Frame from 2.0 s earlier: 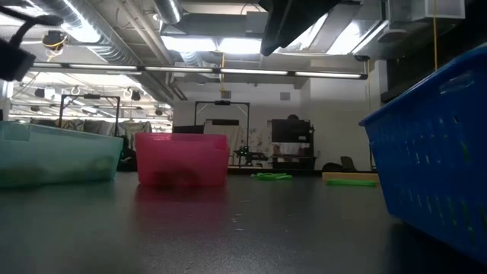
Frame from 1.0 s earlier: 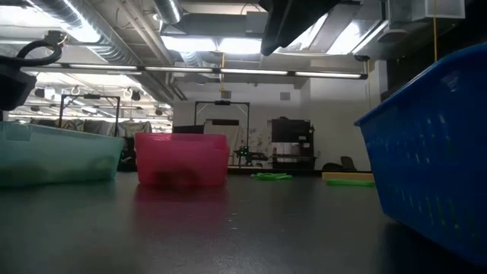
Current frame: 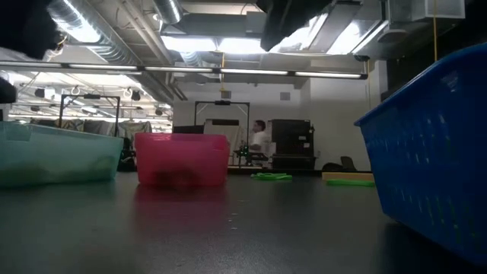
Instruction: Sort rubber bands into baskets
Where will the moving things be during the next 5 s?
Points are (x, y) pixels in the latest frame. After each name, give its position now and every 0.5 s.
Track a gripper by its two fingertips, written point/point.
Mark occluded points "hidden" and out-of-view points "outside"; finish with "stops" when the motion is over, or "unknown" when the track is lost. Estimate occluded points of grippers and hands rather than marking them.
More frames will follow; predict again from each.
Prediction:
green rubber band: hidden hidden (44, 177) (47, 182) (50, 186) (51, 187) (52, 188) (52, 189) (51, 189) (52, 190) (100, 143)
green rubber band: hidden hidden (40, 186) (43, 190) (46, 195) (49, 195) (52, 194) (53, 194) (56, 195) (60, 195) (67, 197)
left gripper: outside outside (55, 169)/(65, 166) (43, 183)/(60, 176) (30, 198)/(55, 186) (35, 196)/(59, 186) (39, 194)/(63, 185) (34, 190)/(60, 184) (16, 181)/(46, 180) (25, 189)/(48, 185) (81, 133)/(95, 128)
right gripper: (263, 49)/(268, 51) (259, 43)/(264, 46) (255, 38)/(260, 41) (255, 38)/(260, 41) (255, 38)/(260, 41) (255, 38)/(260, 41) (255, 38)/(260, 41) (255, 38)/(260, 41) (255, 38)/(260, 41) (255, 39)/(261, 42) (252, 27)/(258, 32)

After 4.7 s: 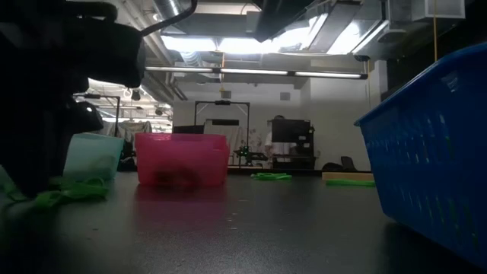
green rubber band: (52, 190) (132, 112) (203, 46) (233, 28) (269, 8) (392, 20) (473, 38) hidden hidden hidden hidden
green rubber band: (61, 196) (71, 198) (80, 199) (80, 199) (80, 199) (80, 199) (80, 199) (81, 199) (88, 199) (103, 196) hidden
left gripper: (32, 197)/(50, 190) (114, 90)/(125, 86) (184, 4)/(190, 2) (203, 1)/(208, 0) (211, 3)/(217, 5) (194, 34)/(204, 42) (154, 115)/(164, 111) (137, 167)/(151, 163) (138, 197)/(154, 192) (155, 190)/(163, 188) (200, 127)/(206, 125)
right gripper: (256, 39)/(261, 42) (249, 20)/(255, 26) (240, 6)/(247, 15) (226, 12)/(234, 21) (258, 7)/(265, 13) (370, 2)/(378, 5) (464, 8)/(472, 11) outside outside outside outside

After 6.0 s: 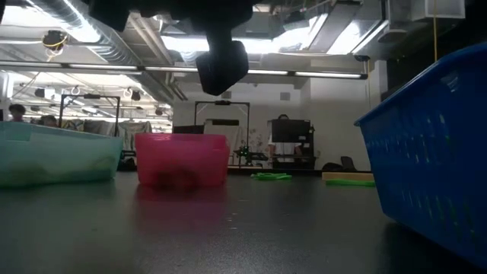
left gripper: (289, 0)/(293, 0) (291, 0)/(295, 0) (293, 0)/(297, 0) (302, 0)/(301, 6) (300, 6)/(304, 15) (278, 9)/(287, 16) (252, 10)/(265, 16) (231, 11)/(248, 15) (232, 11)/(249, 13) stops
right gripper: outside outside outside (335, 0)/(341, 0) outside outside outside (347, 73)/(365, 69) (358, 116)/(374, 114) (368, 159)/(383, 158) (370, 171)/(381, 171)

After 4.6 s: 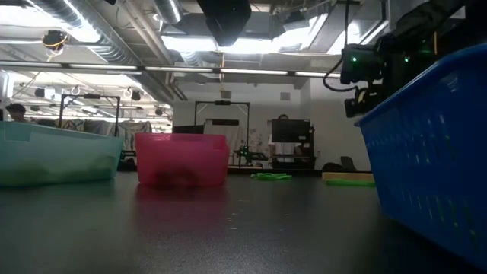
wide tan rubber band: (352, 177) (352, 177) (350, 175) (345, 167) (322, 144) (314, 115) (307, 96) (300, 80) (299, 79) (213, 59) (139, 45)
left gripper: (233, 11)/(250, 11) (233, 11)/(250, 11) (239, 9)/(254, 10) (279, 5)/(285, 9) (296, 32)/(293, 41) (292, 56)/(288, 63) (291, 61)/(287, 67) (290, 60)/(286, 67) (286, 65)/(282, 72) (229, 28)/(229, 31) (146, 23)/(153, 20)
right gripper: (371, 167)/(384, 167) (370, 172)/(380, 172) (366, 174)/(372, 174) (344, 158)/(348, 161) (311, 111)/(315, 115) (302, 68)/(307, 73) (294, 43)/(298, 48) (284, 21)/(288, 27) (280, 17)/(286, 22) (292, 37)/(294, 59) (319, 85)/(321, 98)

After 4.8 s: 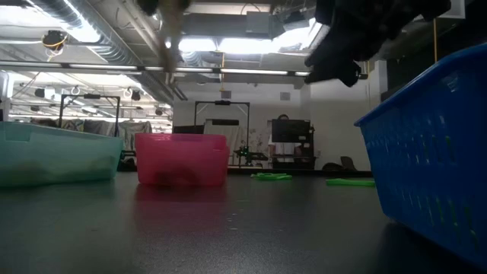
wide tan rubber band: (170, 37) (91, 58) (85, 115) (80, 161) stops
green rubber band: (352, 183) (352, 183) (352, 183) (352, 183) (352, 183) (352, 183) (352, 183) (352, 183) (332, 155) (368, 72) (421, 28)
left gripper: (178, 6)/(186, 4) (99, 48)/(105, 44) (74, 83)/(80, 79) (54, 110)/(60, 107) (57, 110)/(63, 107) (60, 109)/(66, 106) (62, 109)/(68, 106) (64, 109)/(70, 106) (64, 109)/(70, 106) (66, 108)/(72, 105) (86, 95)/(92, 89)
right gripper: (305, 62)/(305, 81) (340, 119)/(345, 124) (344, 126)/(349, 130) (346, 135)/(352, 139) (342, 155)/(349, 158) (339, 175)/(346, 177) (338, 179)/(345, 180) (338, 180)/(344, 180) (320, 143)/(327, 145) (346, 54)/(355, 56) (419, 19)/(427, 21)

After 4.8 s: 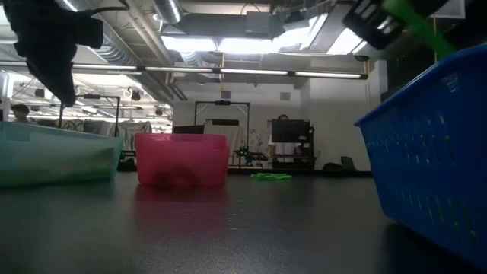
green rubber band: (273, 176) (273, 176) (273, 176) (273, 176) (273, 176) (273, 176) (274, 176) (273, 176) (279, 173) (314, 149) (362, 104)
left gripper: (68, 107)/(75, 103) (113, 78)/(119, 67) (180, 64)/(186, 52) (250, 96)/(256, 90) (270, 146)/(278, 143) (265, 174)/(272, 172) (263, 180)/(269, 179) (262, 180)/(268, 179) (281, 173)/(286, 172) (315, 141)/(321, 139) (367, 94)/(374, 87)
right gripper: (396, 4)/(403, 6) (453, 42)/(462, 43) (473, 62)/(485, 59) outside outside outside outside outside outside outside outside

